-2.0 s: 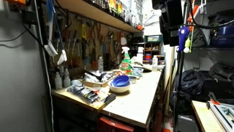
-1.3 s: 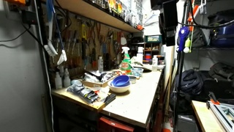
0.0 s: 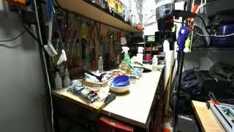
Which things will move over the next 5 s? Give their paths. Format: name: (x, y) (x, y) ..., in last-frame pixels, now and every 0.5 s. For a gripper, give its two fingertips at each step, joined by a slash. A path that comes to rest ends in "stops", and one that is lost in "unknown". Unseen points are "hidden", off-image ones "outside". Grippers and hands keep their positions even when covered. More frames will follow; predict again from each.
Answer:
gripper: (171, 51)/(162, 53) (184, 59)/(174, 59) (175, 58)/(166, 58) (157, 54)/(150, 56) (154, 53)/(148, 56) (154, 53)/(150, 56) (153, 58)/(151, 61) (152, 61)/(151, 63) (150, 69)/(149, 71) (146, 72)/(145, 73) (144, 71)/(143, 73)

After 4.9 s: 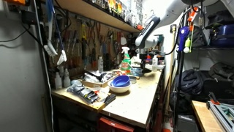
thin dark pen-like tool: (143, 72) (143, 72) (143, 72) (143, 72) (143, 72) (143, 72) (143, 72) (144, 71) (150, 63) (151, 59) (147, 58)
gripper: (144, 71)/(143, 72) (143, 71)/(142, 72) (145, 71)/(144, 71) (145, 73)/(143, 74) (143, 73)/(142, 73) (143, 74)/(142, 74) (142, 74)/(142, 74) (144, 72)/(144, 72) (157, 63)/(157, 63) (157, 58)/(158, 58) (151, 54)/(151, 55)

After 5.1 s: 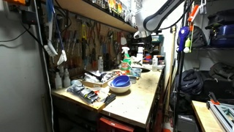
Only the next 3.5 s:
thin dark pen-like tool: (146, 57) (144, 58) (145, 58) (143, 59) (139, 63) (135, 68) (134, 70) (134, 71)
gripper: (151, 54)/(151, 54) (150, 50)/(150, 50) (148, 51)/(149, 51) (147, 51)/(148, 51) (142, 54)/(143, 54) (140, 57)/(141, 57) (139, 58)/(141, 59) (139, 55)/(146, 56)

